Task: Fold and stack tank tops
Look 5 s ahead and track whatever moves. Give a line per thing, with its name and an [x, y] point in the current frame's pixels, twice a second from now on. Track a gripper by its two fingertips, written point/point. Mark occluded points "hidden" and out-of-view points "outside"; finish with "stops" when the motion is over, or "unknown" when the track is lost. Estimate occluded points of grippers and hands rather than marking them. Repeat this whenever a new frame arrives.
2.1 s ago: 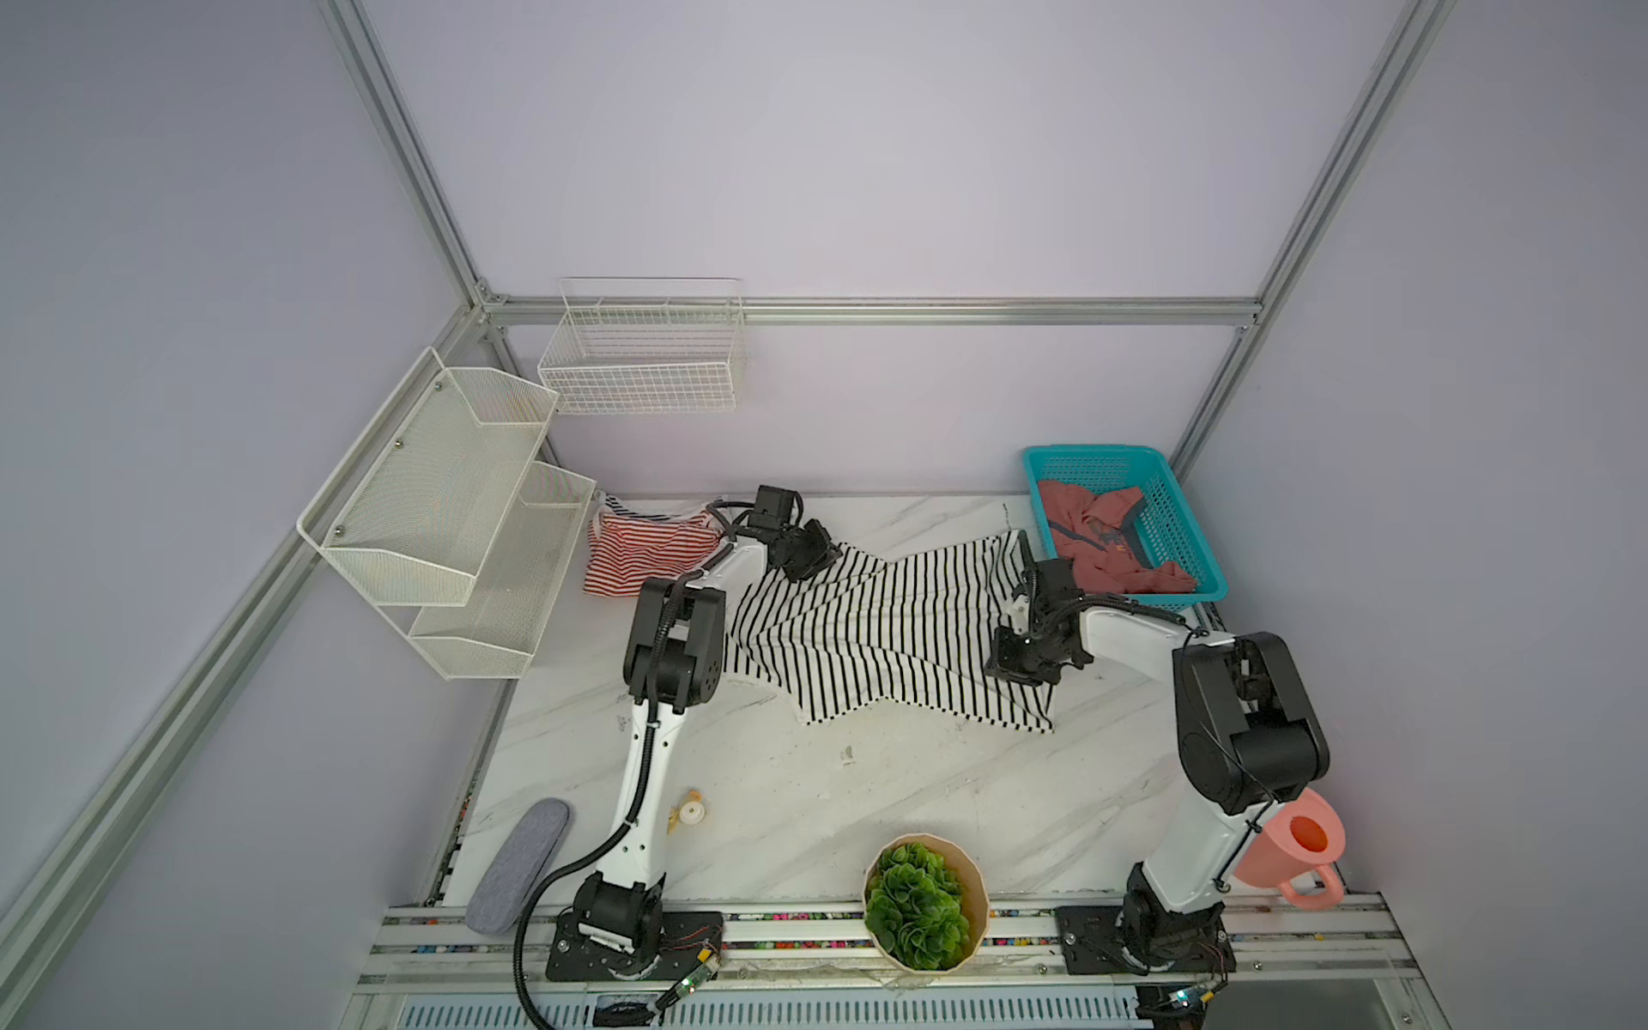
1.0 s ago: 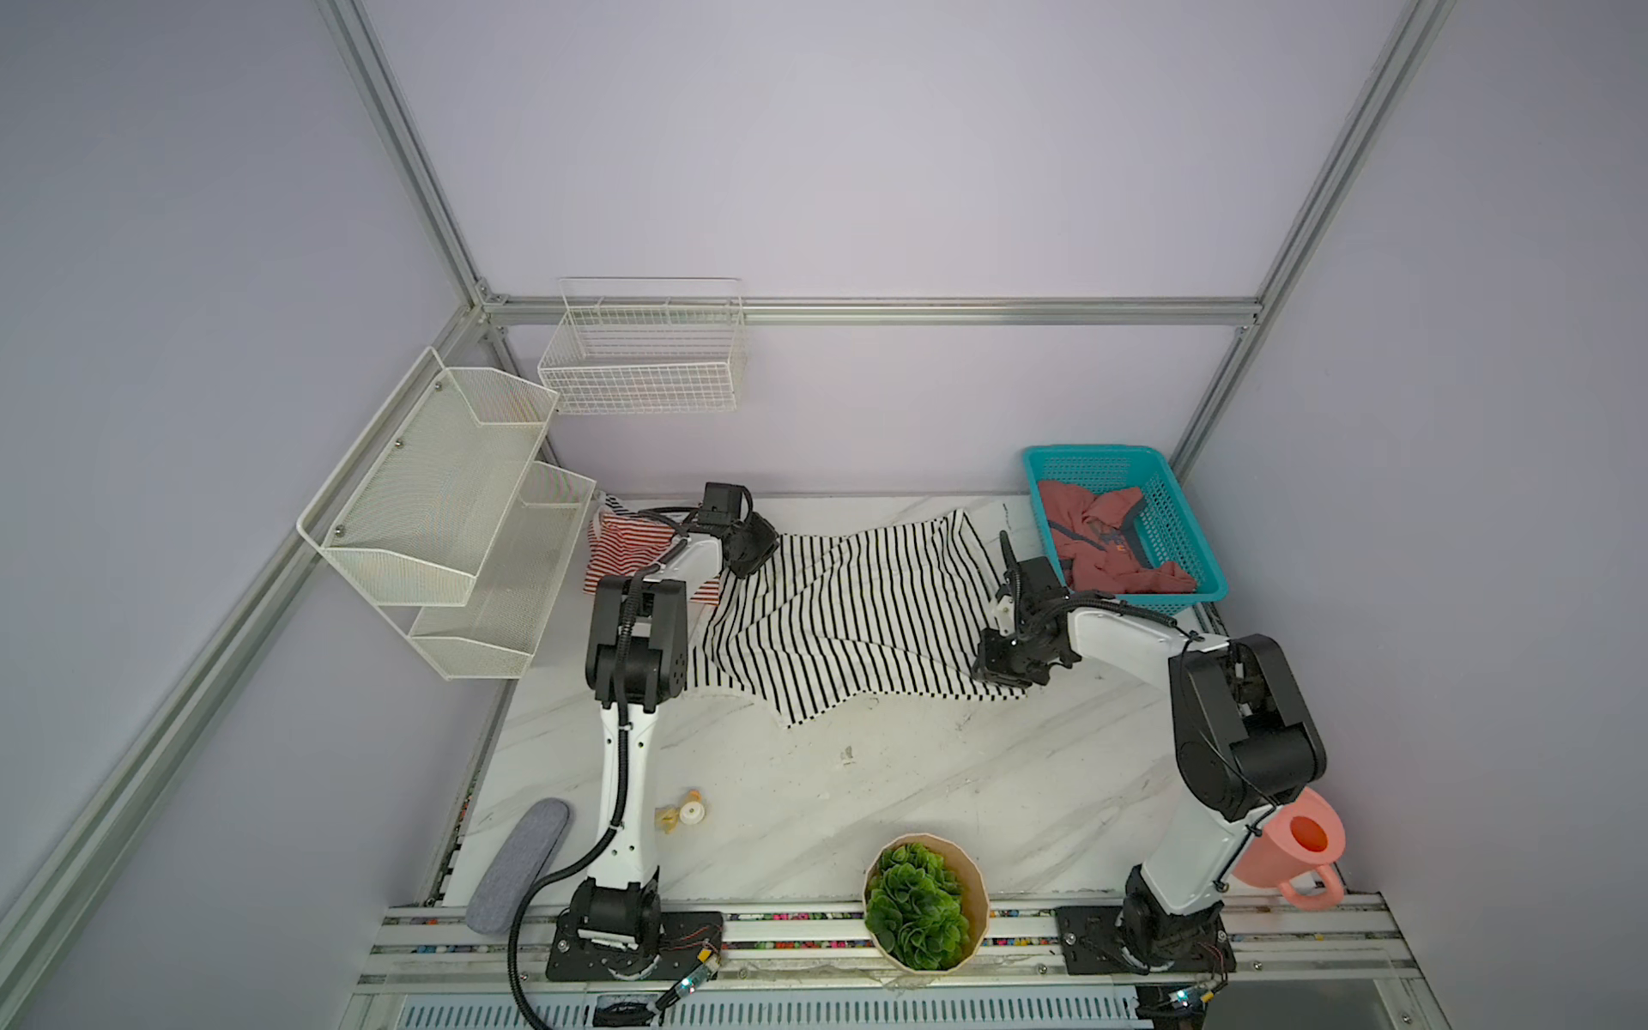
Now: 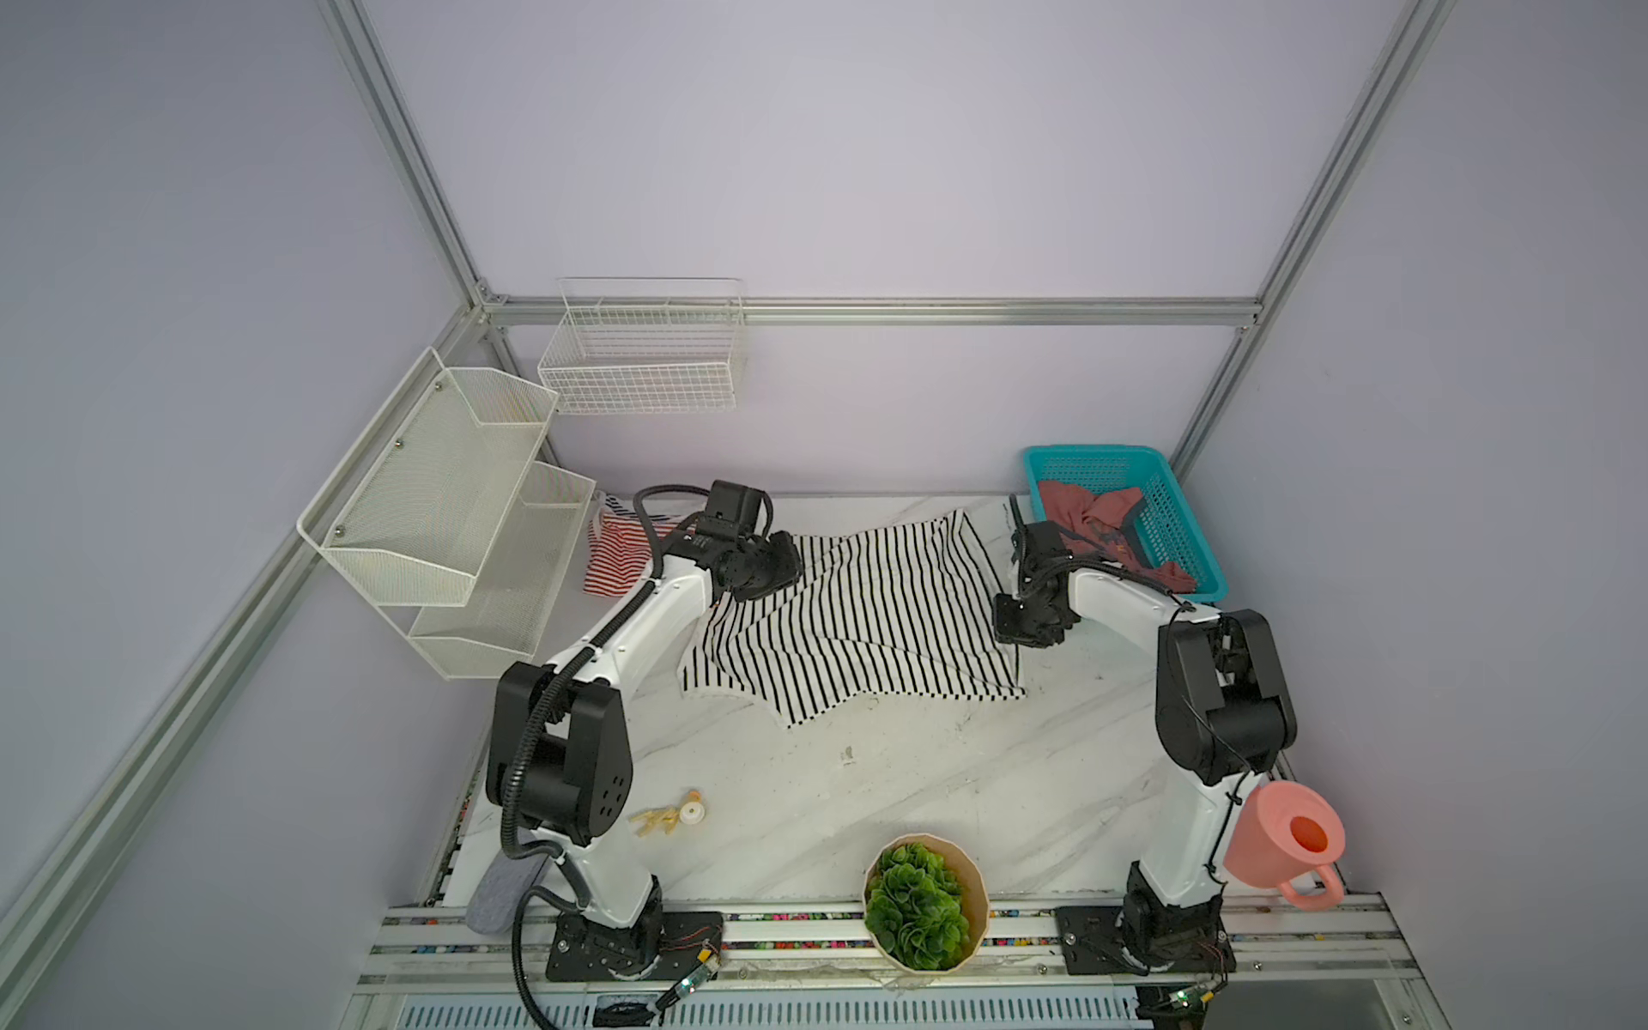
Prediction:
left gripper: [791, 582]/[801, 564] [773, 641]/[788, 628] [770, 658]/[788, 648] [788, 700]/[809, 693] [788, 718]/[809, 713] [793, 718]/[814, 713] [793, 721]/[814, 715] stops
right gripper: [997, 636]/[1015, 646] [991, 654]/[1009, 662] [1002, 635]/[1016, 645] [1004, 659]/[1020, 669] [1020, 651]/[1035, 664] [1017, 682]/[1033, 695] stops

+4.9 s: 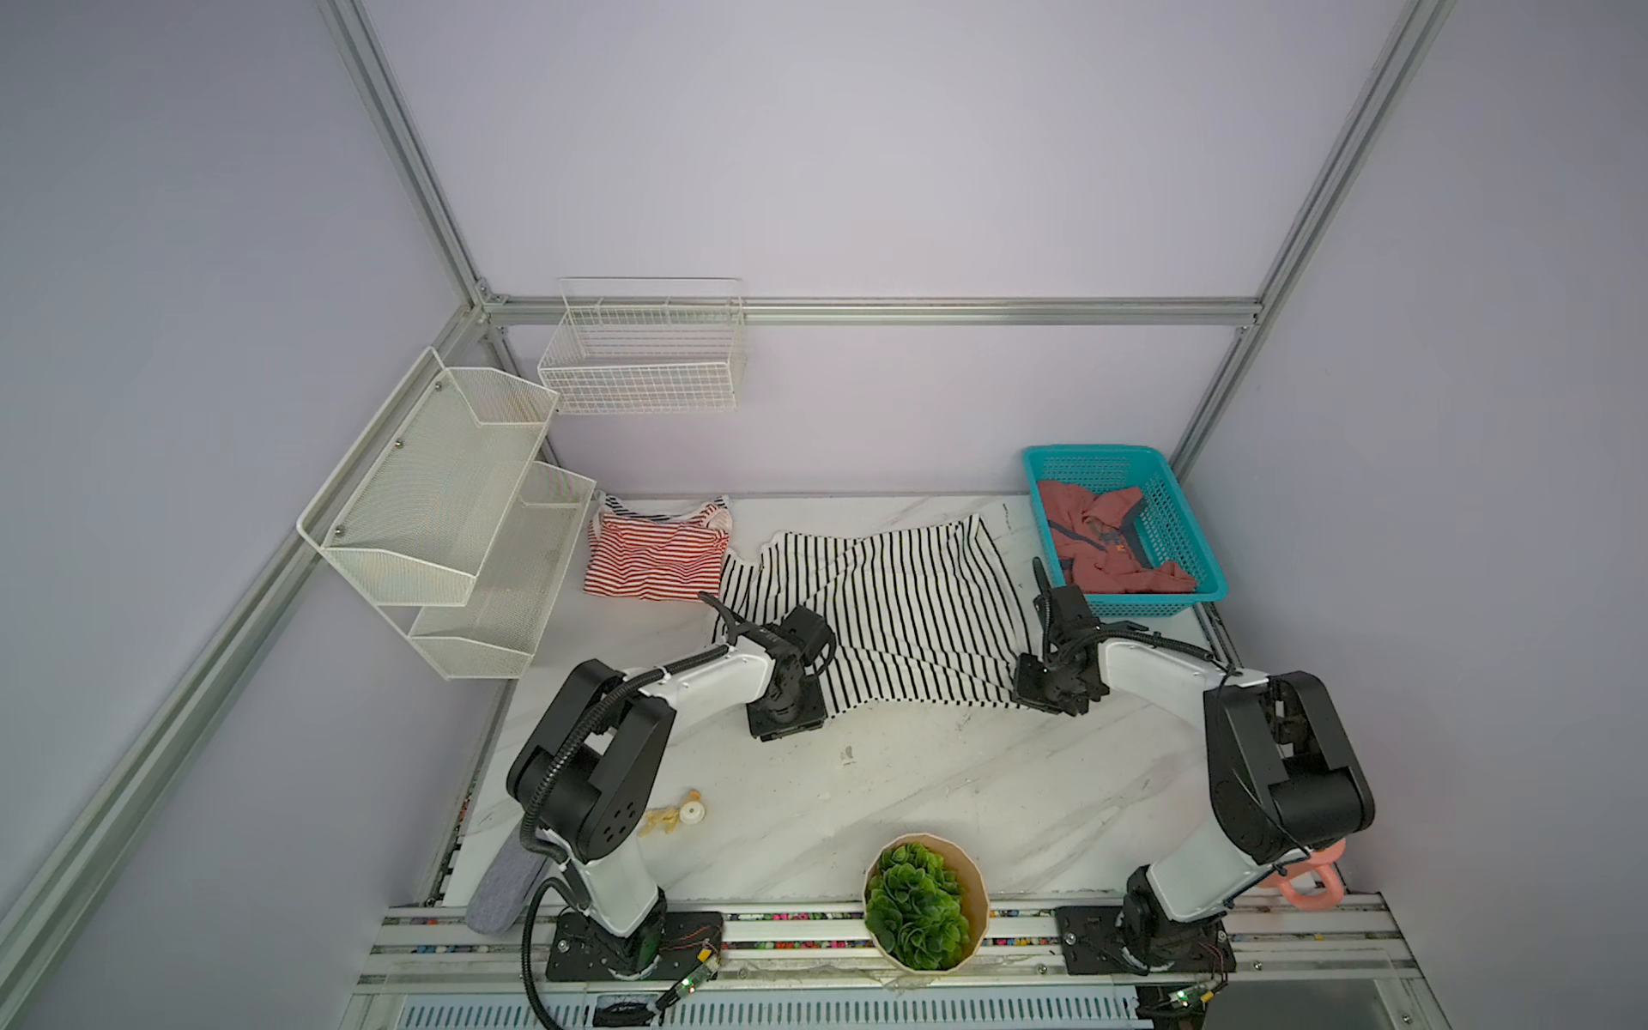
left gripper: [798, 731]/[819, 724] [794, 731]/[814, 724] [789, 731]/[810, 724] [785, 723]/[806, 715] [785, 679]/[804, 673] [786, 654]/[804, 649] [788, 637]/[806, 632] [790, 625]/[808, 621] [787, 614]/[807, 611] stops
right gripper: [1015, 695]/[1027, 706] [1017, 692]/[1030, 703] [1020, 690]/[1033, 700] [1020, 682]/[1033, 693] [1010, 656]/[1023, 666] [1006, 637]/[1019, 647] [1005, 621]/[1017, 631] [1004, 603]/[1017, 613] [1004, 595]/[1017, 605] [1001, 609]/[1015, 621] [1000, 614]/[1015, 627]

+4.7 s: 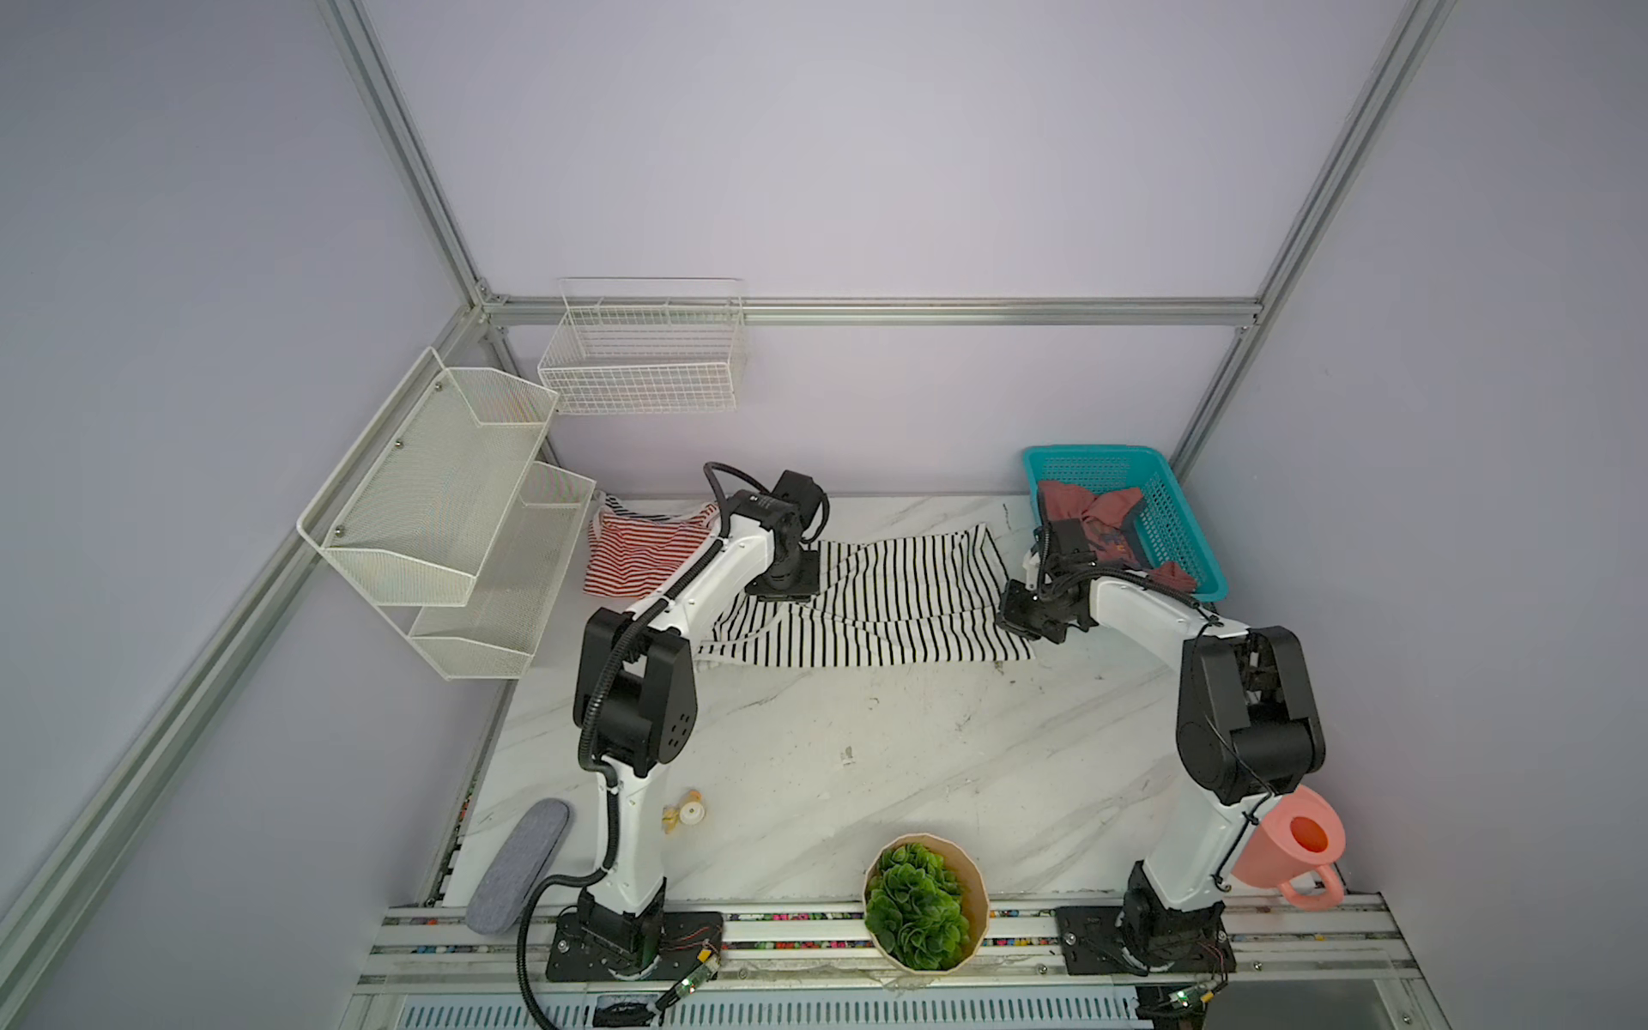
black-and-white striped tank top: [878, 605] [878, 605] [878, 605] [876, 605] [870, 605] [870, 618] [874, 641] [874, 653] [870, 657] stops
left gripper: [785, 603]/[809, 600] [779, 614]/[802, 612] [774, 626]/[795, 624] [771, 639]/[791, 636] [773, 651]/[793, 649] [765, 676]/[785, 673] [753, 717]/[774, 714] [741, 726]/[762, 723] [726, 688]/[749, 682] [706, 702]/[729, 697] [695, 723]/[716, 715]
right gripper: [999, 618]/[1015, 631] [1000, 611]/[1016, 624] [1001, 604]/[1017, 617] [994, 613]/[1009, 625] [973, 646]/[989, 657] [982, 670]/[994, 680] [988, 698]/[1001, 709] [991, 711]/[1004, 722] stops

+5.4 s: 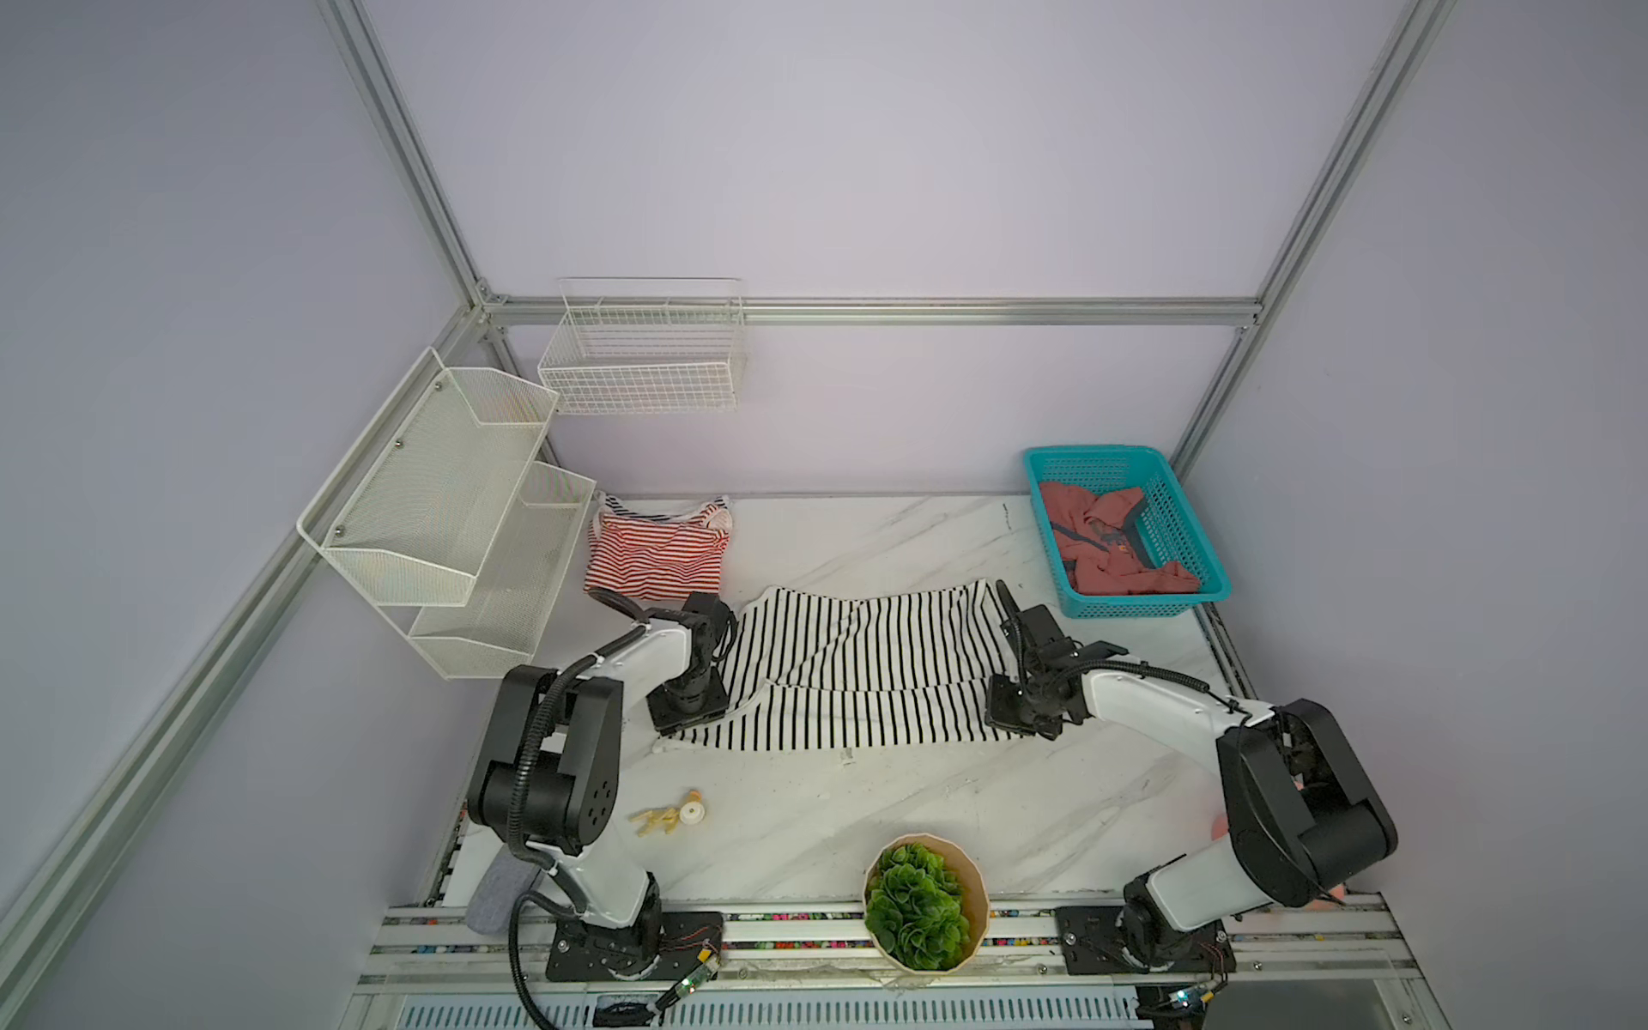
left gripper: [685, 731]/[706, 724] [729, 623]/[753, 615] [751, 584]/[777, 578] stops
right gripper: [989, 718]/[1004, 729] [967, 621]/[984, 633] [967, 574]/[985, 587] [971, 571]/[989, 583] [968, 574]/[986, 585] [968, 574]/[986, 585] [968, 574]/[986, 585] [973, 580]/[989, 589] stops

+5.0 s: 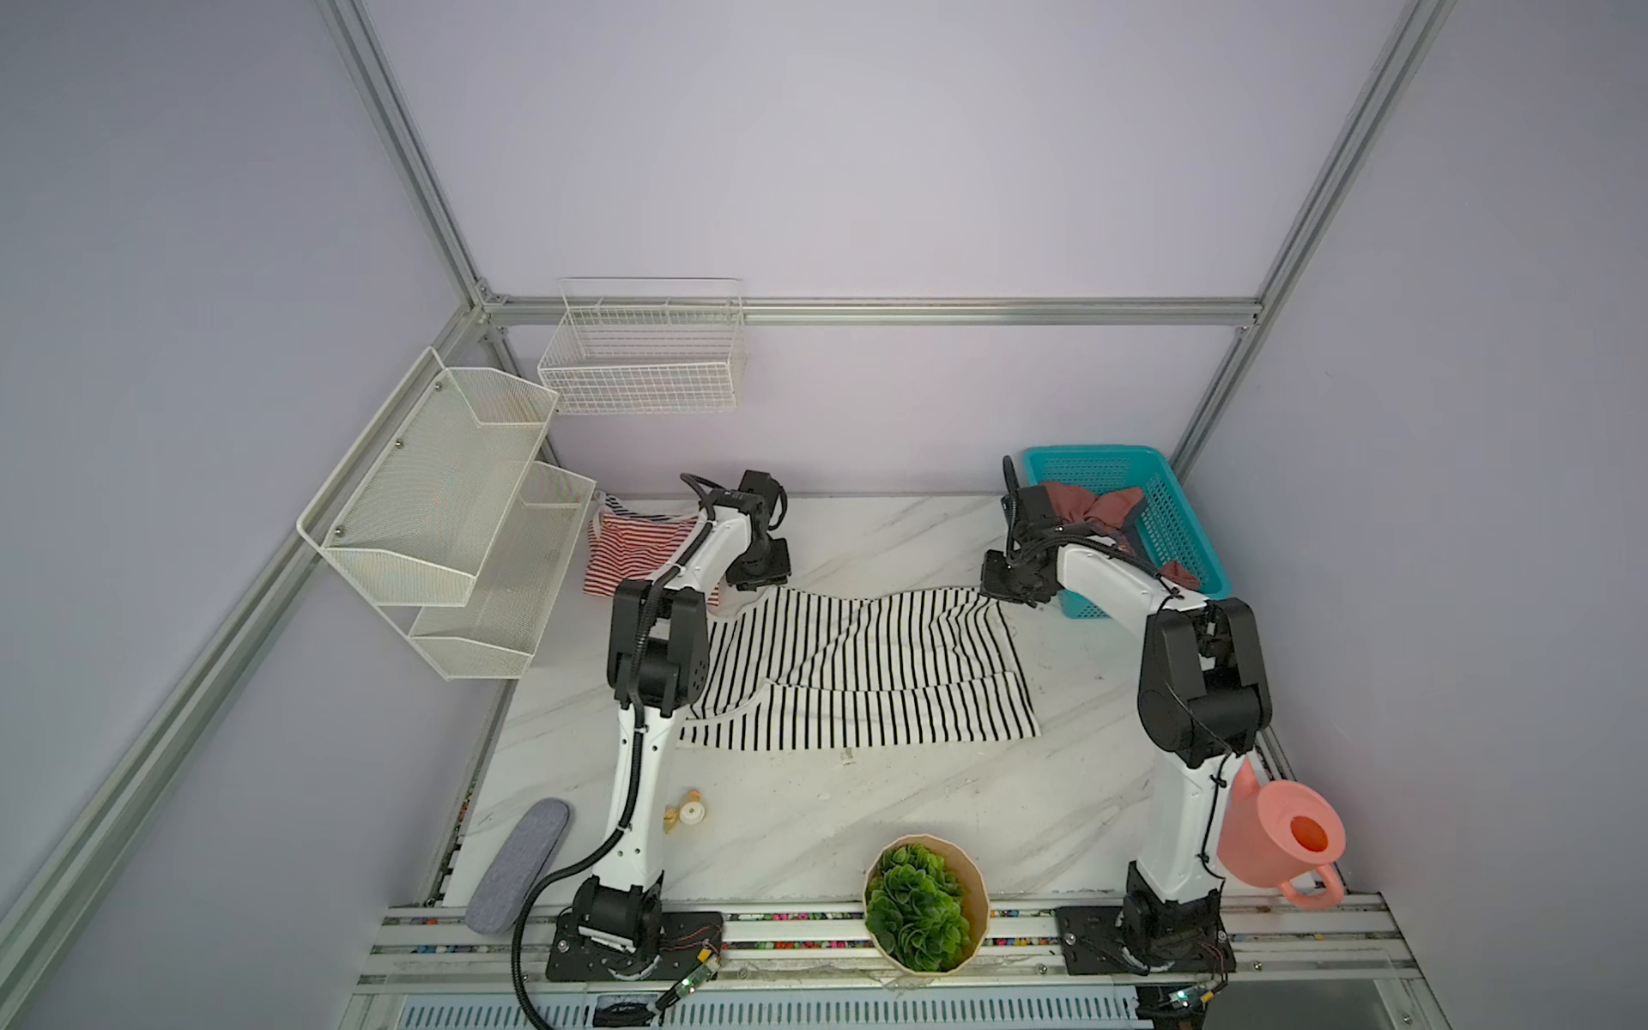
black-and-white striped tank top: [857, 672] [857, 672] [857, 668] [858, 674] [860, 683] [861, 689] [863, 693] [863, 693] [863, 693] [874, 687] [897, 676]
left gripper: [760, 587]/[778, 582] [762, 592]/[780, 587] [762, 580]/[780, 575] [761, 603]/[779, 599] [760, 639]/[778, 636] [758, 669]/[776, 666] [756, 683]/[775, 681] [761, 670]/[783, 668] [768, 673]/[789, 670] [783, 652]/[802, 649] [812, 611]/[828, 607]
right gripper: [981, 590]/[994, 597] [981, 590]/[994, 597] [985, 596]/[998, 603] [992, 617]/[1005, 625] [1000, 644]/[1012, 652] [1003, 663]/[1016, 670] [1004, 661]/[1018, 670] [994, 637]/[1011, 649] [952, 637]/[968, 646] [947, 646]/[962, 654] [969, 657]/[984, 666]

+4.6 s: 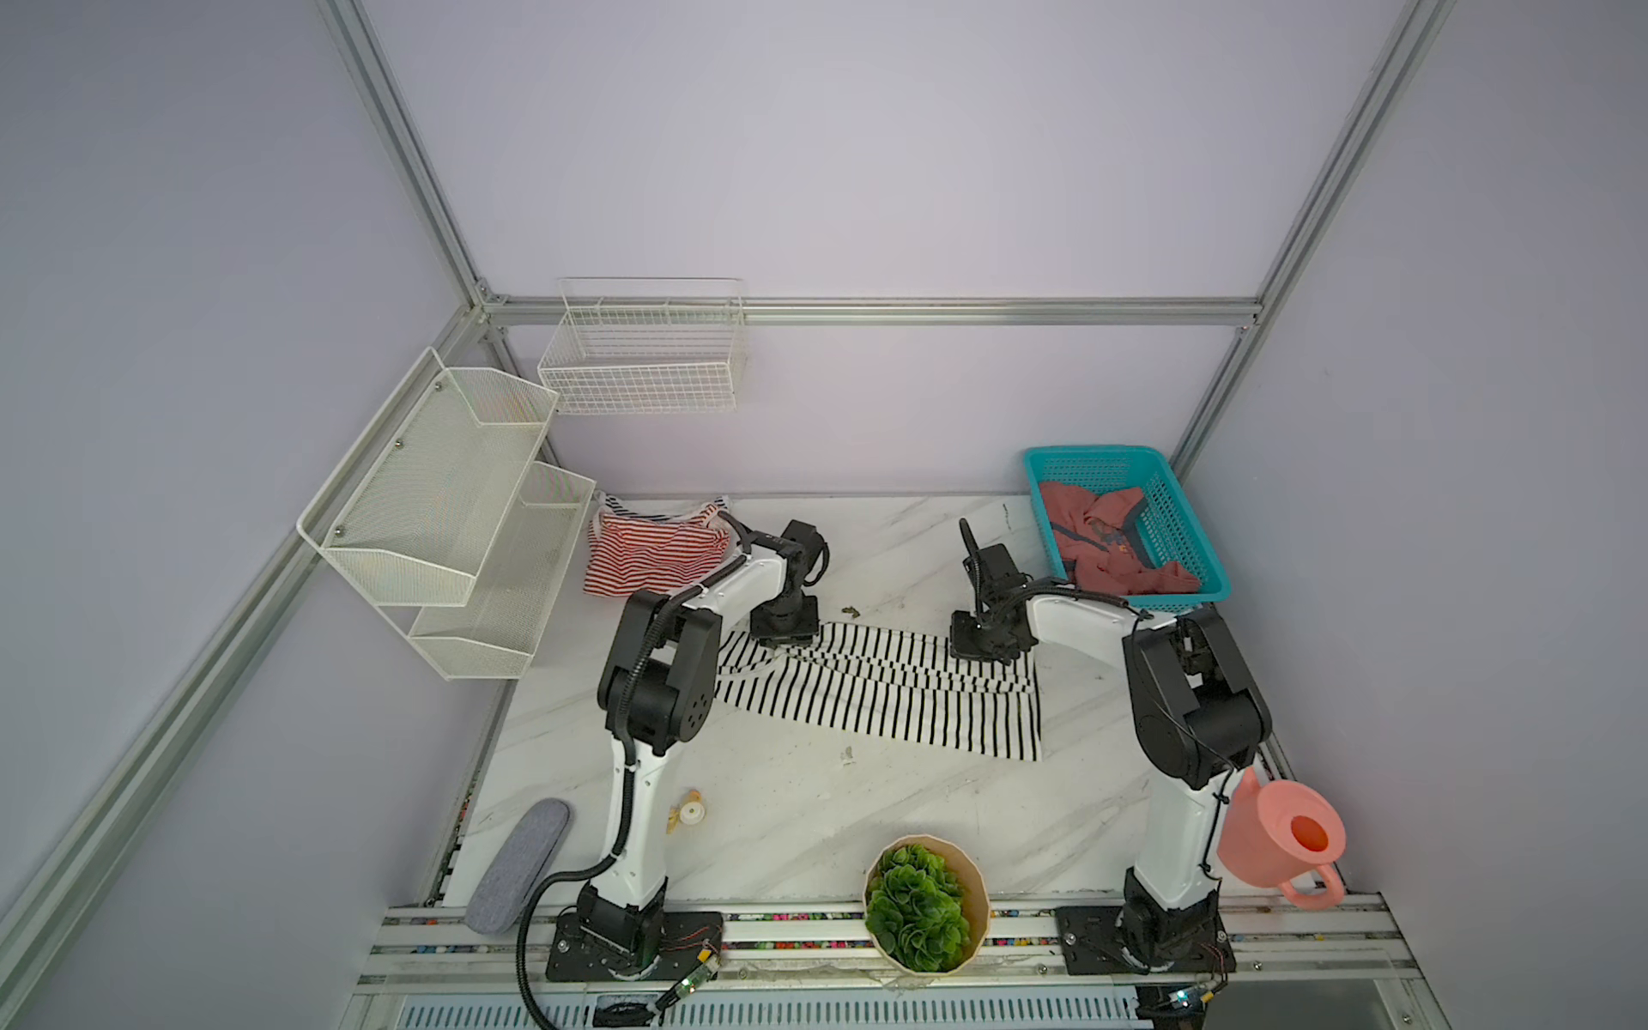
black-and-white striped tank top: [878, 685] [904, 672] [915, 663] [914, 664] [906, 654] [909, 654] [903, 650] [886, 642] [867, 638] stops
left gripper: [788, 644]/[806, 641] [820, 599]/[836, 594] [847, 579]/[861, 570] [868, 569]/[878, 556] [865, 520]/[873, 505] [821, 610]/[840, 603] [813, 602]/[830, 594] [807, 571]/[820, 562] [802, 556]/[811, 544] [796, 572]/[804, 554] [799, 665]/[810, 650]
right gripper: [950, 649]/[966, 657] [976, 660]/[991, 669] [983, 676]/[999, 686] [976, 685]/[991, 695] [976, 680]/[991, 690] [980, 688]/[995, 697] [972, 697]/[987, 706] [944, 704]/[959, 714] [908, 713]/[923, 723] [911, 716]/[926, 728] [925, 734]/[941, 746]

